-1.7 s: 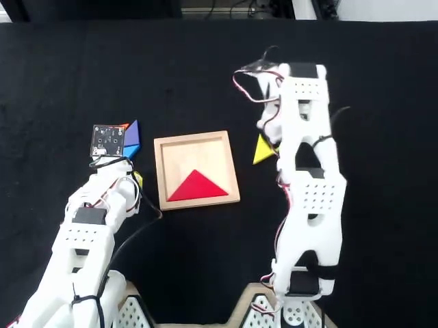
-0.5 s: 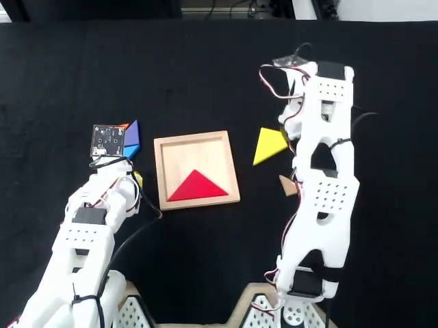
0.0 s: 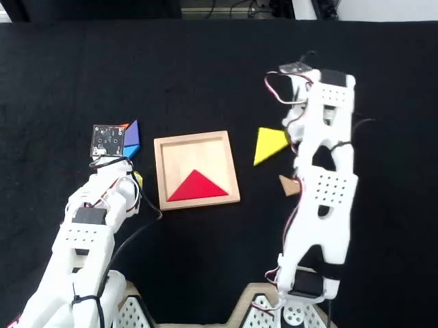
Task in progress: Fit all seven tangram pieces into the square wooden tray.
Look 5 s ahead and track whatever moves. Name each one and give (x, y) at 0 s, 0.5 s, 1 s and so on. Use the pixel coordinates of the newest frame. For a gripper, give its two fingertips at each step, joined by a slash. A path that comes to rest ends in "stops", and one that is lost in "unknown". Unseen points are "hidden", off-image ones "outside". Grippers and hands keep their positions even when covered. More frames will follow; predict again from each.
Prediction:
large yellow triangle: (268, 142) (261, 141) (255, 139) (250, 139) (250, 140) (251, 140) (252, 139) (254, 137) stops
right gripper: (292, 146)/(308, 136) (273, 139)/(291, 131) (254, 132)/(274, 125) (242, 129)/(264, 124) (240, 132)/(262, 128) (239, 133)/(262, 130) (243, 131)/(264, 129) (246, 129)/(267, 129) (244, 127)/(265, 126) (241, 127)/(262, 126) (240, 129)/(262, 127)

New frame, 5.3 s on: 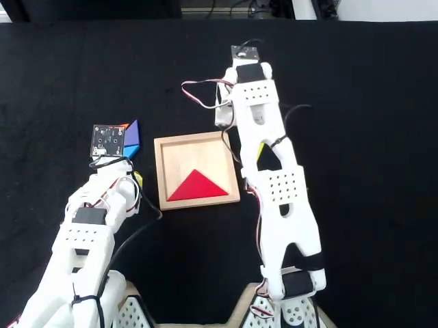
large yellow triangle: (257, 138) (258, 135) (258, 134) (259, 133) (258, 134) (258, 134) (266, 146) (268, 147) (268, 147) (258, 145) (242, 141)
left gripper: (128, 176)/(138, 176) (128, 176)/(138, 176) (128, 176)/(138, 176) (128, 176)/(138, 176) (128, 176)/(138, 176) (128, 176)/(138, 176) (128, 176)/(138, 176) (128, 176)/(138, 176) (122, 170)/(131, 170) (128, 165)/(137, 165) (143, 160)/(151, 161)
right gripper: (241, 128)/(263, 126) (244, 129)/(266, 127) (249, 127)/(270, 126) (252, 125)/(273, 123) (251, 120)/(271, 115) (250, 122)/(270, 114) (250, 143)/(268, 132) (279, 133)/(297, 122) (285, 141)/(302, 130) (274, 146)/(291, 135) (253, 150)/(270, 137)

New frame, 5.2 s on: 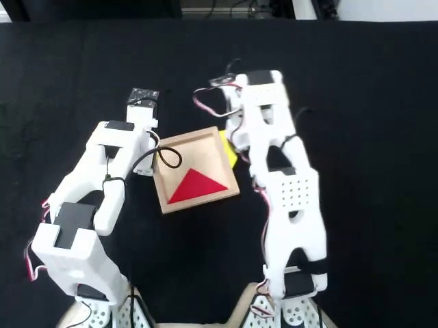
large yellow triangle: (235, 139) (235, 139) (236, 139) (236, 139) (236, 139) (242, 157) (248, 175) (253, 193) (253, 193) (253, 193) (251, 190)
left gripper: (149, 159)/(157, 160) (149, 159)/(157, 160) (149, 159)/(157, 160) (149, 159)/(157, 160) (148, 159)/(156, 160) (148, 159)/(156, 160) (147, 159)/(156, 160) (147, 159)/(155, 160) (111, 171)/(120, 170) (97, 181)/(106, 180) (96, 183)/(105, 182)
right gripper: (244, 151)/(261, 138) (248, 130)/(265, 118) (260, 130)/(277, 118) (279, 133)/(294, 120) (257, 121)/(272, 110) (261, 142)/(276, 129) (266, 162)/(279, 149) (271, 183)/(283, 168) (262, 199)/(271, 183) (252, 206)/(259, 183) (248, 203)/(253, 179)

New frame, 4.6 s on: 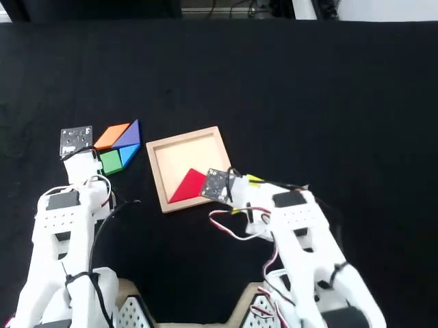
large yellow triangle: (253, 193) (251, 189) (248, 185) (246, 179) (244, 167) (246, 149) (248, 135) (227, 138) (191, 151) (178, 157) (177, 159)
square wooden tray: (192, 169) (189, 166) (186, 164) (183, 162) stops
large red triangle: (196, 187) (194, 184) (193, 181) (191, 178) stops
left gripper: (96, 182)/(105, 181) (96, 183)/(105, 182) (96, 184)/(105, 183) (96, 184)/(105, 183) (96, 184)/(105, 183) (96, 184)/(105, 183) (96, 184)/(105, 183) (88, 192)/(97, 190) (75, 203)/(85, 202) stops
right gripper: (250, 208)/(257, 182) (247, 201)/(252, 179) (244, 195)/(248, 176) (240, 188)/(244, 172) (239, 176)/(242, 160) (239, 154)/(244, 141) (239, 138)/(247, 128) (219, 140)/(228, 131) (185, 149)/(194, 143) (173, 155)/(183, 149) (171, 156)/(181, 150)

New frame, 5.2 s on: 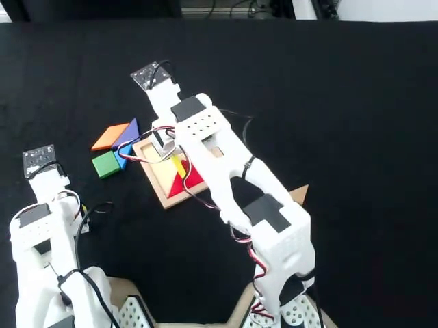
large yellow triangle: (177, 158) (165, 159) (150, 158) (153, 157) (154, 157) (156, 158) (160, 161) (162, 162) (163, 167) (164, 171) (164, 172)
right gripper: (172, 155)/(181, 150) (164, 155)/(178, 147) (152, 151)/(169, 141) (149, 150)/(164, 139) (153, 146)/(167, 136) (158, 145)/(170, 137) (166, 150)/(177, 142) (172, 149)/(183, 141) (169, 157)/(179, 150) (194, 148)/(204, 140) (214, 152)/(224, 144)

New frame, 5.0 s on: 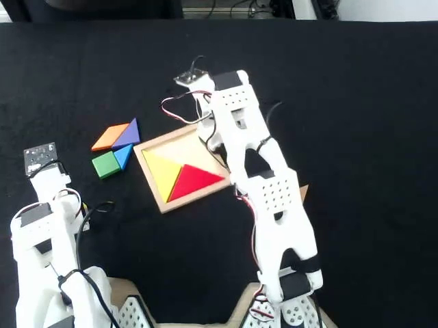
large yellow triangle: (164, 172) (164, 181) (164, 181) (164, 181) (171, 180) (179, 180) stops
square wooden tray: (183, 167) (186, 178) (186, 178) (186, 178) (193, 181) (201, 184) stops
large red triangle: (192, 181) (191, 195) (191, 195) (191, 195) (195, 199) (199, 202) stops
small blue triangle: (123, 155) (123, 155) (123, 155) hidden hidden (147, 141) stops
left gripper: (74, 204)/(83, 202) (74, 204)/(83, 202) (99, 181)/(107, 180) (128, 169)/(137, 169) (133, 151)/(142, 152) (138, 134)/(147, 135) (99, 128)/(111, 128) (101, 128)/(117, 127) (108, 131)/(126, 133) (105, 132)/(123, 133) (103, 132)/(121, 135)
right gripper: (214, 152)/(224, 144) (222, 175)/(233, 167) (253, 154)/(263, 150) (291, 156)/(301, 155) (292, 156)/(302, 155) (294, 156)/(304, 155) (291, 159)/(301, 158) stops

